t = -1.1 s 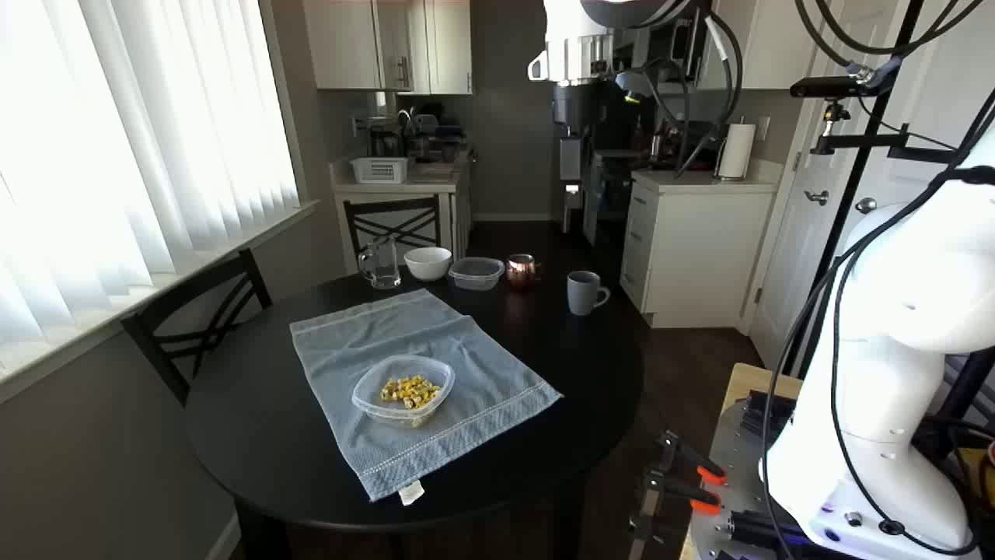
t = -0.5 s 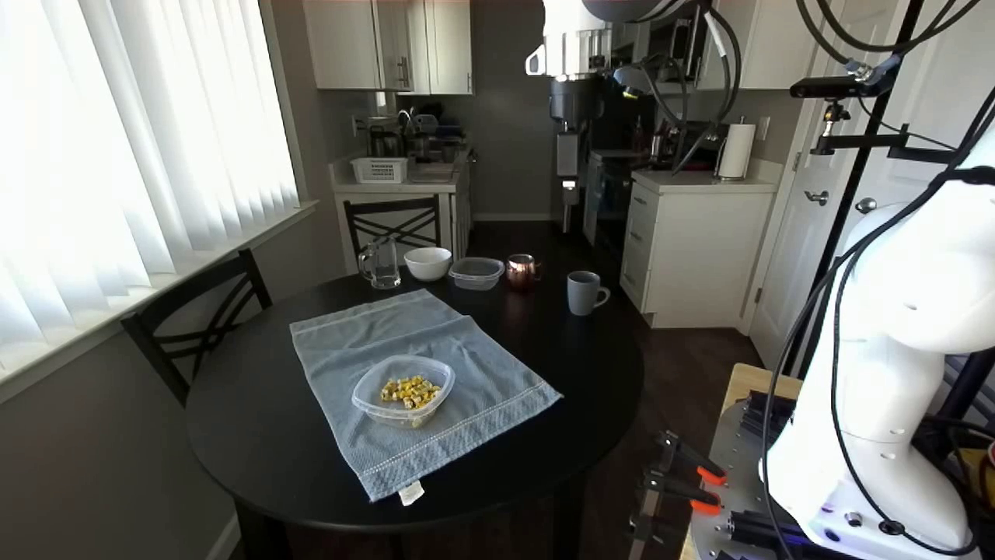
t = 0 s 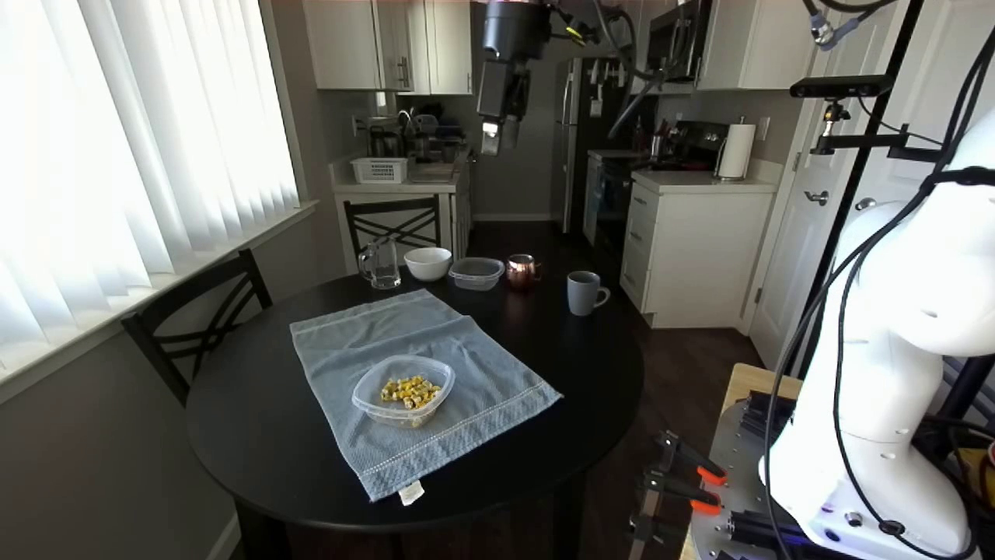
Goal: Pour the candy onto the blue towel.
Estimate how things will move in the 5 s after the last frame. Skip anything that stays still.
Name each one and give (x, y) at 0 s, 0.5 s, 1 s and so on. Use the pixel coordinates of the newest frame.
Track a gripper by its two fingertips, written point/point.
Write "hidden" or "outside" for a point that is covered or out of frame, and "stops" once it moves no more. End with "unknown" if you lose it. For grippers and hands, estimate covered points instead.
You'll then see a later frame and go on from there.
clear plastic container: (404, 390) (404, 390) (404, 390) (404, 390) (404, 390) (404, 390) (404, 390) (404, 390) (403, 389) (399, 383) (404, 363)
gold wrapped candy: (410, 392) (410, 392) (410, 392) (410, 392) (410, 392) (410, 392) (410, 392) (410, 392) (409, 390) (404, 385) (406, 371)
gripper: (508, 150)/(490, 157) (442, 235)/(409, 256) (454, 251)/(426, 282) (452, 250)/(424, 282) (444, 283)/(420, 318) (420, 340)/(403, 378) (397, 374)/(380, 415) (388, 398)/(374, 432) (385, 410)/(378, 423) (380, 406)/(379, 409) (374, 382)/(373, 383)

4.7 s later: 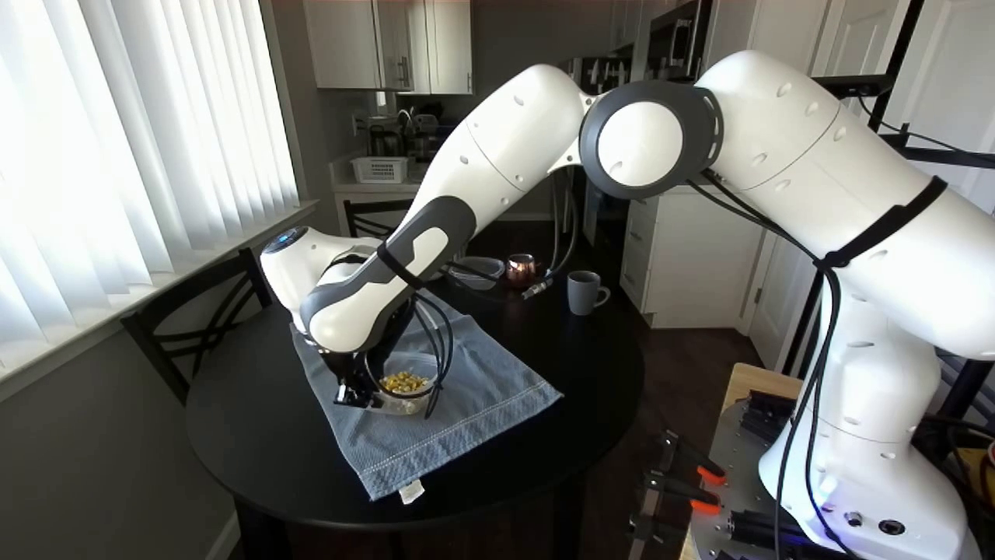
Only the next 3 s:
clear plastic container: (398, 381) (408, 355) (416, 331) (411, 319) (401, 332) (413, 338) (435, 339)
gold wrapped candy: (403, 384) (408, 364) (411, 342) (408, 333) (399, 354) (407, 368) (440, 387)
gripper: (379, 403)/(378, 406) (380, 365)/(378, 367) (403, 335)/(401, 336) (397, 313)/(396, 314) (399, 330)/(399, 330) (422, 330)/(423, 329) (460, 316)/(461, 315)

